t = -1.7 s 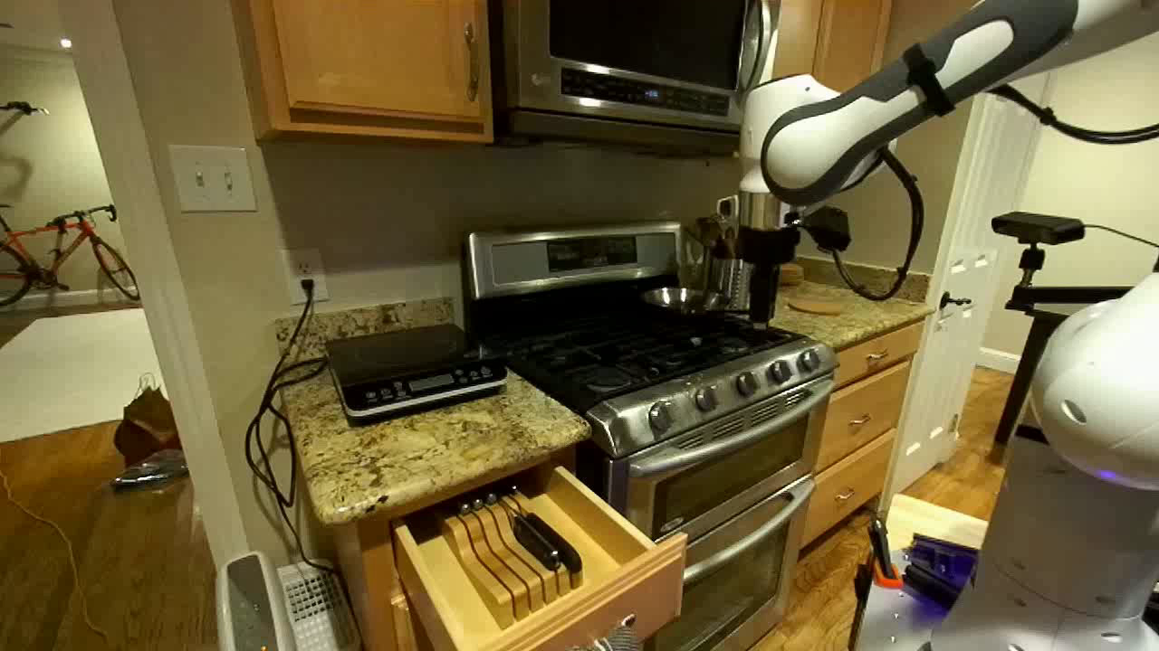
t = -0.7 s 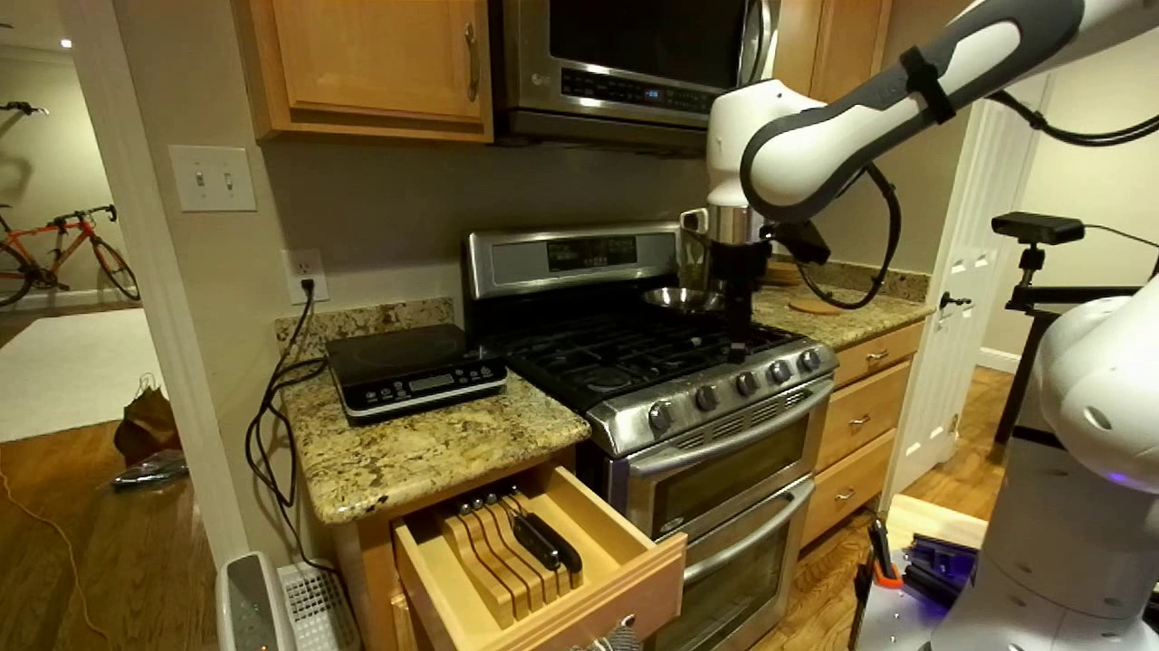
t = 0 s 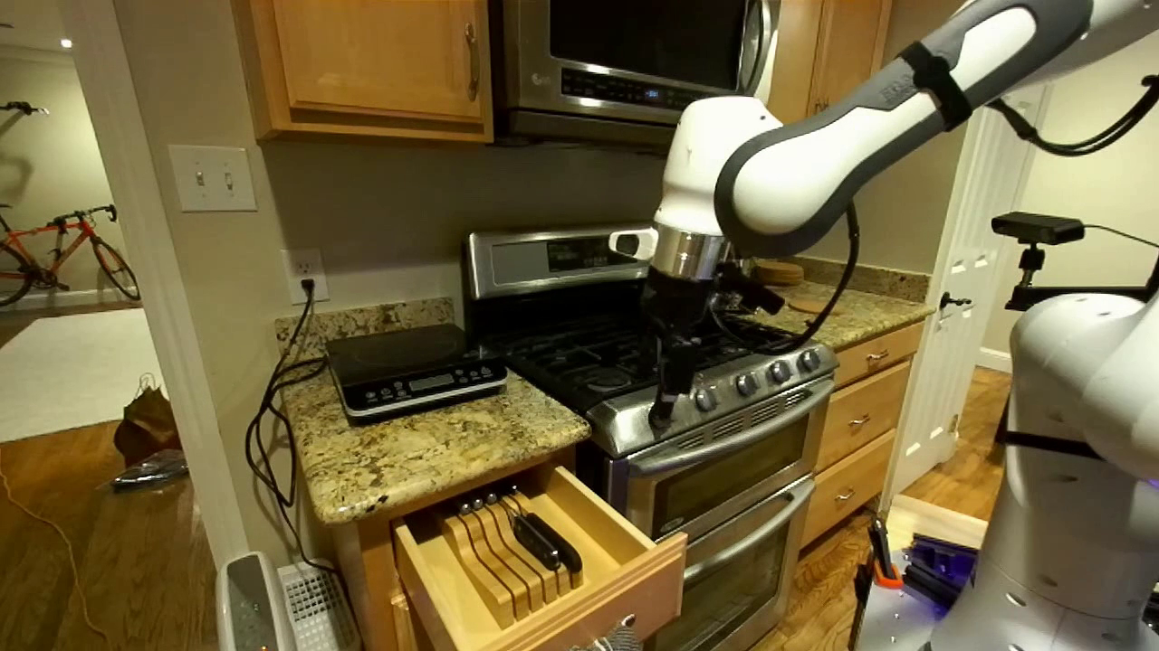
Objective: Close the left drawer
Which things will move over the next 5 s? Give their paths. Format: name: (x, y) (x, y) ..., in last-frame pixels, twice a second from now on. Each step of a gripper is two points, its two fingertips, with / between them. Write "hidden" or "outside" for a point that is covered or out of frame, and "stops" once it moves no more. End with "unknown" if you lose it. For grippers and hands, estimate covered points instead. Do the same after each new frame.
gray dish towel: (614, 640) (614, 640) (614, 640) (614, 640) (614, 640) (614, 640) (614, 640) (614, 640) (614, 640) (603, 638) (576, 627)
gripper: (640, 378)/(659, 412) (631, 393)/(657, 427) (624, 417)/(655, 456) (597, 473)/(631, 524) (589, 500)/(625, 558) (586, 498)/(624, 556) (574, 535)/(613, 603) (585, 591)/(605, 627) (587, 618)/(589, 622) (574, 629)/(577, 635) (541, 591)/(543, 596)

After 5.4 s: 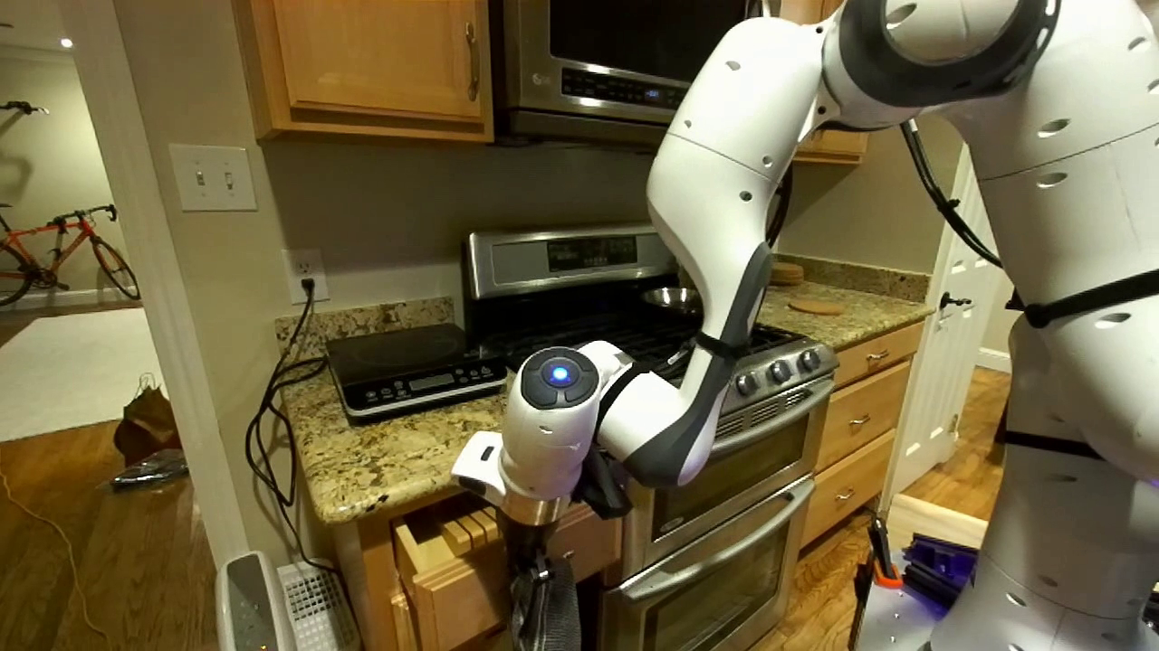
wooden drawer: (505, 552) (488, 538) (482, 533) stops
gray dish towel: (549, 613) (516, 596) (508, 590) stops
gripper: (513, 564)/(515, 569) (489, 522)/(491, 526) (482, 509)/(484, 513) (466, 508)/(475, 533) (475, 532)/(482, 551) (498, 557)/(499, 560) (504, 543)/(504, 547) (502, 533)/(502, 554) (507, 505)/(503, 535) (502, 508)/(501, 512) (499, 506)/(498, 511)

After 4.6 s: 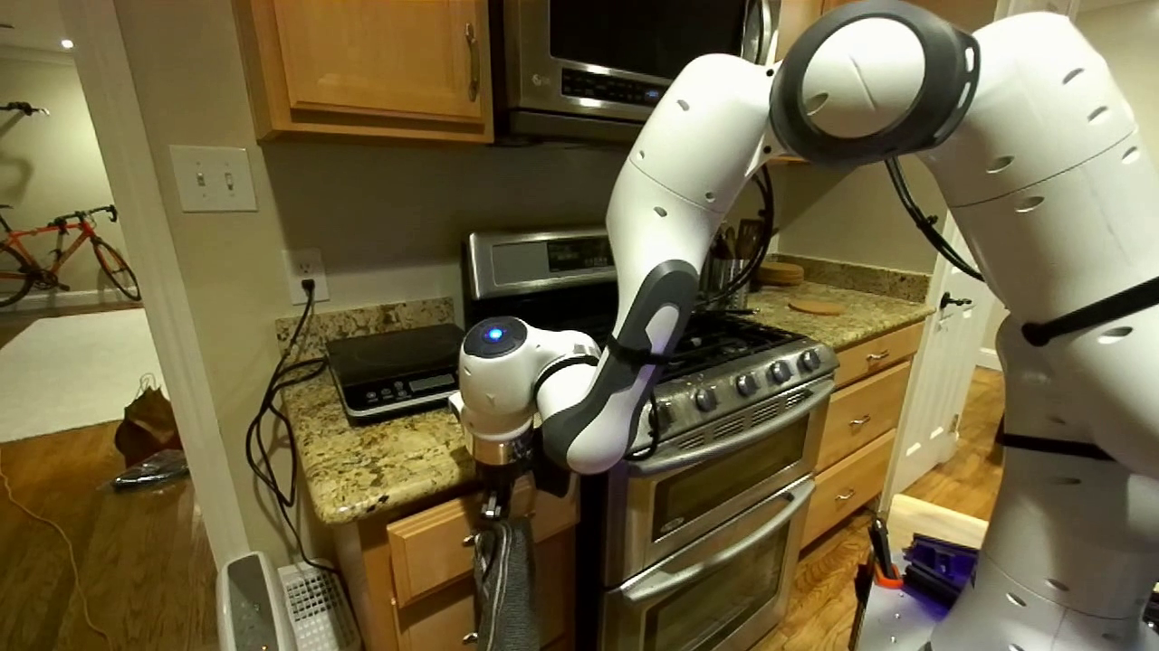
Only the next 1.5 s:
gripper: (501, 508)/(501, 511) (498, 505)/(497, 509) (490, 505)/(488, 509) (481, 507)/(475, 525)

